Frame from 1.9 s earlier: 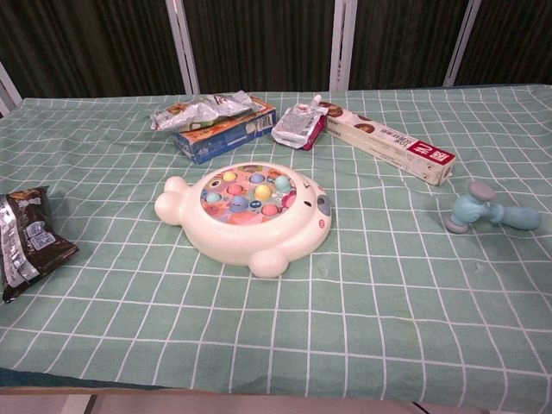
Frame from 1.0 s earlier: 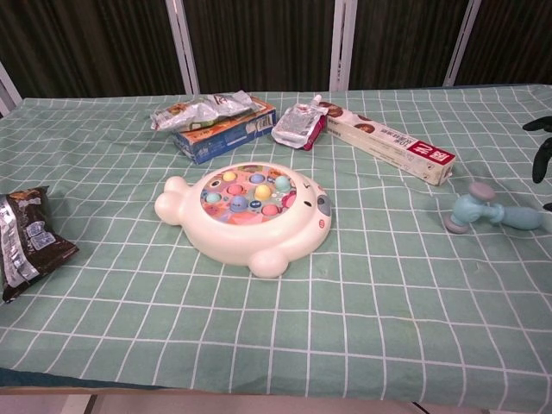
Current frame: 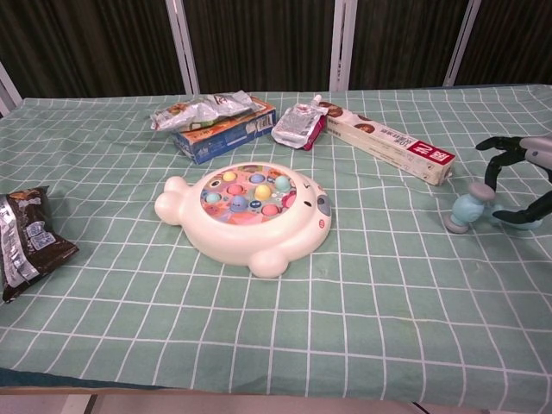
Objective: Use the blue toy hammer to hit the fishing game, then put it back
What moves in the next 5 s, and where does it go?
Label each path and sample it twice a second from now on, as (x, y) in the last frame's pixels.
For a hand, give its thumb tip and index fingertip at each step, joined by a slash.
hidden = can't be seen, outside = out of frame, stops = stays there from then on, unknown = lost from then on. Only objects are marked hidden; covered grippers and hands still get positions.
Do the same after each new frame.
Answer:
blue toy hammer: (490, 210) (490, 210) (490, 210) (490, 210) (490, 210) (488, 211) (486, 211) (483, 212) (483, 210) (491, 182) (443, 132)
five-fingered robot hand: (493, 214)/(476, 148) (490, 214)/(472, 154) (487, 215)/(469, 156) (484, 216)/(467, 159) (483, 216)/(471, 178) (481, 216)/(485, 204) (477, 218)/(485, 205) (471, 219)/(482, 207) (471, 216)/(482, 205) (479, 188)/(491, 176) (433, 141)/(444, 127)

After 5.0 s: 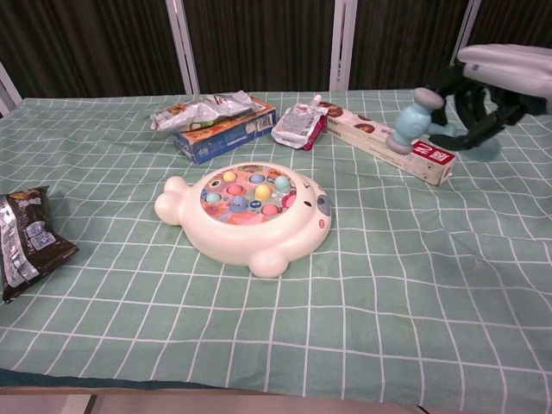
blue toy hammer: (440, 129) (310, 127) (279, 150) (267, 167) (270, 177) (273, 176) (281, 166) (291, 169) (304, 165) (319, 154) (355, 138)
five-fingered robot hand: (430, 138)/(441, 123) (298, 135)/(298, 120) (280, 164)/(269, 145) (270, 181)/(258, 162) (268, 189)/(260, 172) (271, 187)/(264, 170) (279, 178)/(274, 160) (287, 182)/(282, 164) (300, 176)/(296, 159) (312, 164)/(309, 146) (343, 148)/(343, 131)

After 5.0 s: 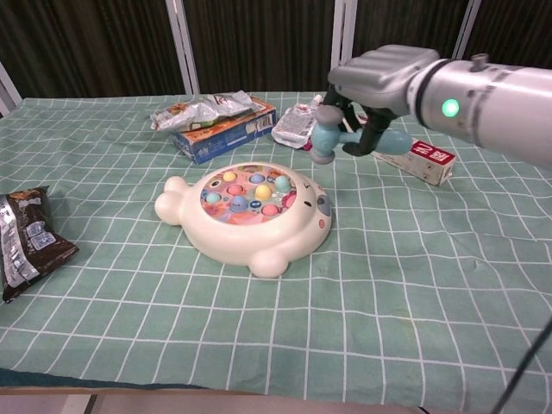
blue toy hammer: (355, 138) (466, 175) (475, 210) (478, 214) (483, 216) (489, 216) (487, 215) (486, 215) (485, 210) (482, 204) (482, 203)
five-fingered robot hand: (343, 148)/(343, 131) (454, 185)/(463, 170) (466, 218)/(474, 204) (468, 223)/(464, 200) (475, 227)/(464, 199) (482, 228)/(476, 203) (476, 225)/(476, 201) (477, 225)/(474, 201) (480, 221)/(478, 198) (479, 213)/(472, 187) (483, 211)/(477, 184)

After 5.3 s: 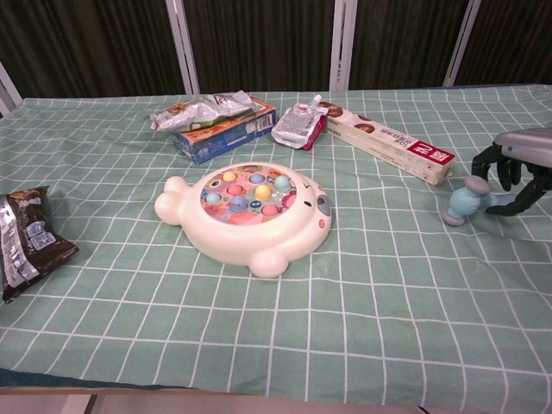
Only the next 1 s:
five-fingered robot hand: (486, 210)/(480, 182) (499, 195)/(488, 172) outside

